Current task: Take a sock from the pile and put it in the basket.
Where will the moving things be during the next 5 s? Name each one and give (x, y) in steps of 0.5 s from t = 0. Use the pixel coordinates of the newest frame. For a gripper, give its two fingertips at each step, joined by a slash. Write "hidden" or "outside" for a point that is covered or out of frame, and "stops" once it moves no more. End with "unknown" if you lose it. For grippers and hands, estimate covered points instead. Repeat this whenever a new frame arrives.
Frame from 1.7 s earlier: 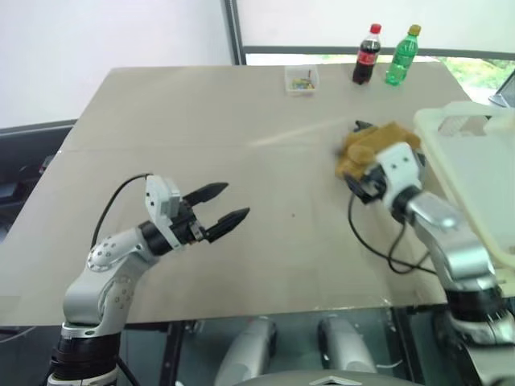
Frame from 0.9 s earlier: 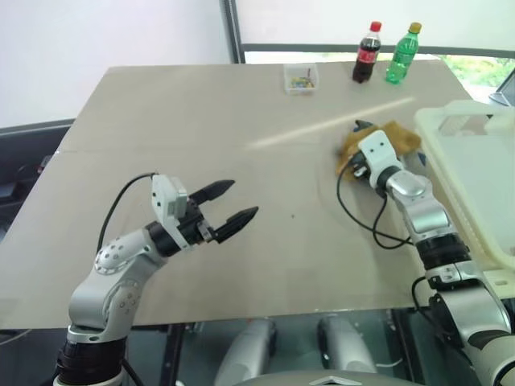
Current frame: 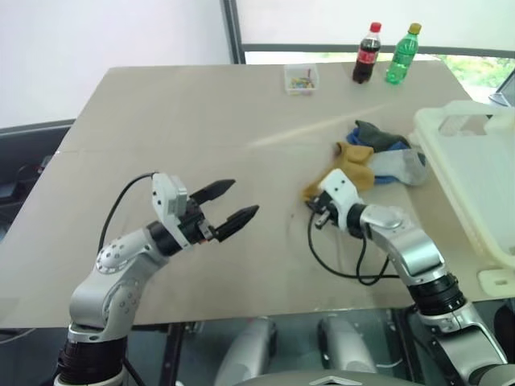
mustard yellow sock: (336, 183) (300, 191) (259, 199) (258, 200) (269, 202) (299, 232) (304, 228) (306, 238) (304, 240) (299, 238) (299, 238)
left gripper: (236, 180)/(259, 206) (224, 195)/(245, 220) (208, 211)/(227, 236) (216, 210)/(237, 234) (215, 209)/(237, 232) (229, 220)/(251, 239) (259, 229)/(278, 248) (264, 235)/(269, 239) (264, 233)/(269, 239) (261, 230)/(266, 235) (254, 217)/(263, 231)
right gripper: (307, 201)/(311, 198) (275, 208)/(282, 199) (241, 212)/(249, 198) (262, 184)/(275, 170) (283, 185)/(289, 179) (323, 216)/(327, 213) (329, 214)/(333, 211) (340, 235)/(344, 232) (337, 243)/(342, 240) (338, 239)/(360, 228) (343, 174)/(361, 161)

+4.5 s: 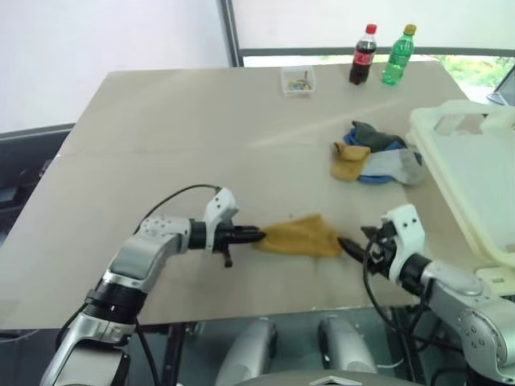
mustard yellow sock: (352, 162) (352, 162) (352, 162) (352, 162) (352, 162) (350, 161) (325, 166) (270, 185) (254, 191) (252, 190) (256, 189)
left gripper: (261, 230)/(266, 235) (254, 217)/(263, 231) (249, 211)/(260, 225) (245, 208)/(257, 222) (245, 205)/(257, 219) (243, 207)/(256, 221) (241, 212)/(254, 225) (236, 215)/(249, 228) (234, 214)/(247, 227) (232, 211)/(247, 223) (230, 210)/(244, 220)
right gripper: (338, 239)/(360, 228) (343, 174)/(361, 161) (342, 164)/(357, 152) (347, 166)/(354, 160) (343, 177)/(354, 168) (341, 177)/(348, 171) (317, 182)/(321, 178) (261, 198)/(264, 195) (256, 208)/(260, 203) (260, 210)/(265, 200) (263, 212)/(269, 191)

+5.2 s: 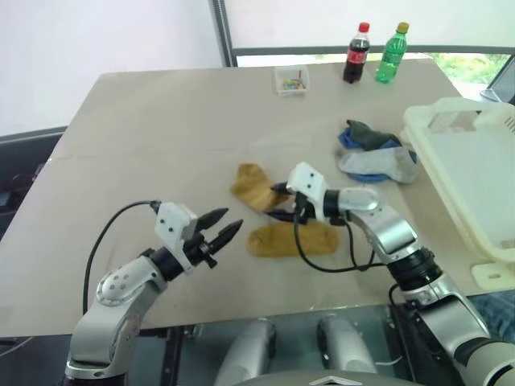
mustard yellow sock: (257, 189) (259, 189) (249, 170) (267, 181) (274, 175) (283, 173) (291, 172) (292, 171) (296, 173) (303, 192) (306, 202)
left gripper: (229, 209)/(243, 220) (227, 210)/(241, 221) (223, 210)/(237, 220) (224, 209)/(238, 219) (224, 205)/(238, 216) (223, 203)/(238, 213) (224, 200)/(239, 209) (224, 195)/(239, 205) (212, 193)/(232, 205) (211, 192)/(239, 209) (215, 191)/(242, 209)
right gripper: (264, 212)/(270, 187) (274, 213)/(278, 199) (261, 172)/(265, 170) (288, 181)/(291, 178) (295, 178)/(298, 175) (303, 175)/(307, 172) (305, 171)/(312, 165) (283, 186)/(298, 164) (271, 183)/(280, 168) (281, 204)/(290, 186) (280, 215)/(288, 197)

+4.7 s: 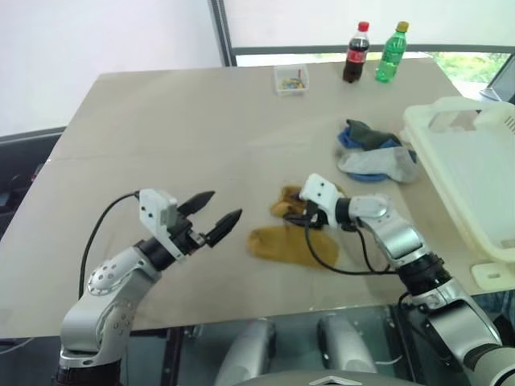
mustard yellow sock: (306, 202) (306, 202) (270, 161) (297, 193) (309, 202) (310, 201) (310, 199) (309, 197) (309, 195) (310, 195) (313, 188)
left gripper: (215, 191)/(242, 209) (215, 190)/(242, 208) (212, 192)/(238, 207) (210, 187)/(237, 201) (214, 187)/(240, 201) (217, 189)/(243, 204) (226, 190)/(251, 205) (235, 191)/(260, 206) (247, 192)/(271, 206) (268, 197)/(283, 205) (277, 197)/(281, 200)
right gripper: (283, 216)/(291, 195) (277, 214)/(286, 197) (257, 139)/(262, 134) (300, 174)/(304, 171) (331, 170)/(335, 167) (325, 173)/(341, 164) (325, 178)/(339, 169) (328, 181)/(337, 176) (331, 183)/(340, 177) (331, 180)/(350, 169) (332, 175)/(343, 167)

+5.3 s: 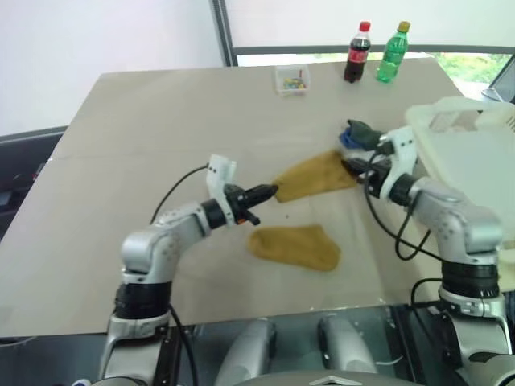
mustard yellow sock: (295, 245) (295, 245) (295, 245) (296, 246) (298, 247) (302, 240) (322, 216) (323, 220) (324, 220) (327, 218) (338, 219)
mustard yellow sock: (316, 176) (307, 208) (298, 240) (297, 244) (299, 245) (303, 238) (322, 214) (323, 219) (324, 218) (327, 216) (337, 217)
left gripper: (274, 186)/(278, 188) (263, 208)/(267, 211) (257, 227)/(261, 232) (256, 226)/(263, 239) (255, 215)/(270, 237) (266, 220)/(281, 239) (285, 214)/(293, 219) (265, 208)/(281, 221) (273, 212)/(288, 229) (295, 212)/(311, 230) (332, 211)/(346, 229)
right gripper: (341, 162)/(346, 159) (336, 199)/(341, 196) (329, 238)/(334, 235) (328, 243)/(335, 239) (327, 238)/(344, 227) (319, 236)/(332, 224) (341, 206)/(350, 197) (338, 215)/(351, 197) (336, 220)/(341, 217) (332, 219)/(337, 216) (336, 223)/(340, 218)

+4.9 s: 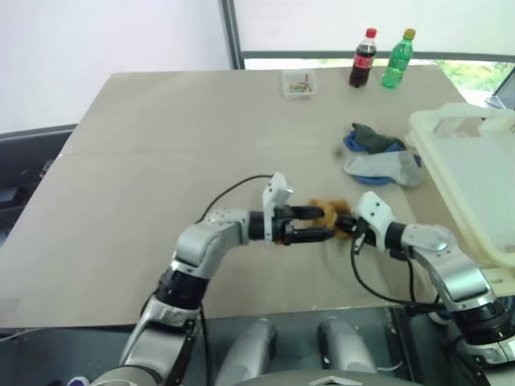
mustard yellow sock: (336, 219) (340, 217) (342, 215) (355, 215) (354, 216) (352, 217) (352, 219) (350, 223) (394, 159) (463, 119) (456, 137)
mustard yellow sock: (336, 217) (339, 216) (342, 214) (355, 215) (354, 215) (352, 216) (352, 218) (350, 223) (394, 158) (463, 119) (456, 136)
left gripper: (324, 212)/(336, 232) (340, 209)/(354, 226) (350, 206)/(363, 221) (365, 207)/(379, 222) (350, 206)/(365, 221) (322, 204)/(335, 224) (294, 208)/(306, 231) (285, 211)/(296, 236) (291, 195)/(303, 220) (298, 190)/(312, 213) (300, 184)/(316, 208)
right gripper: (334, 223)/(338, 219) (343, 217)/(347, 212) (352, 209)/(356, 205) (367, 207)/(377, 200) (348, 203)/(355, 201) (340, 211)/(357, 202) (340, 218)/(358, 207) (340, 223)/(349, 217) (390, 156)/(394, 153) (464, 121)/(469, 116) (455, 133)/(463, 128)

